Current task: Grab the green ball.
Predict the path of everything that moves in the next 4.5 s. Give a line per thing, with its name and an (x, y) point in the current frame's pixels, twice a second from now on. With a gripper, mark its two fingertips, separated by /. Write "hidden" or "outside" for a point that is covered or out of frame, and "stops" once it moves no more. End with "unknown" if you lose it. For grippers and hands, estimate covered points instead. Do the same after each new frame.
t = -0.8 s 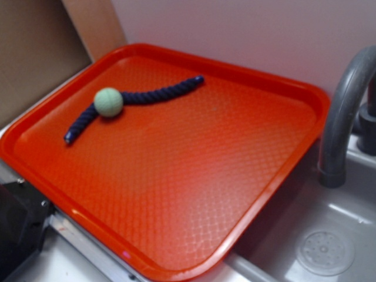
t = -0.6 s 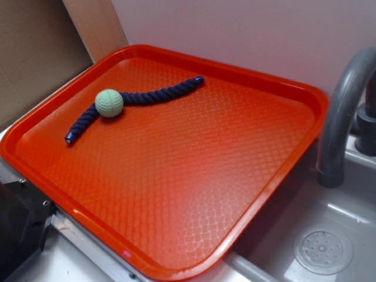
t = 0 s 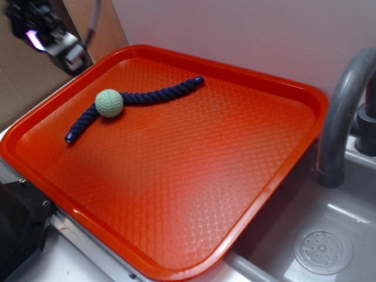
green ball: (109, 103) (110, 104) (114, 106) (111, 105) (110, 102) (109, 101) (109, 101) (109, 100) (110, 94) (109, 93)
black robot gripper: (45, 51)/(73, 73) (84, 90)/(104, 116) (100, 104)/(112, 126) (92, 107)/(106, 125) (56, 61)/(78, 76) (62, 56)/(85, 77) (92, 88)/(113, 104) (96, 97)/(123, 102) (99, 93)/(125, 100) (100, 92)/(123, 102)

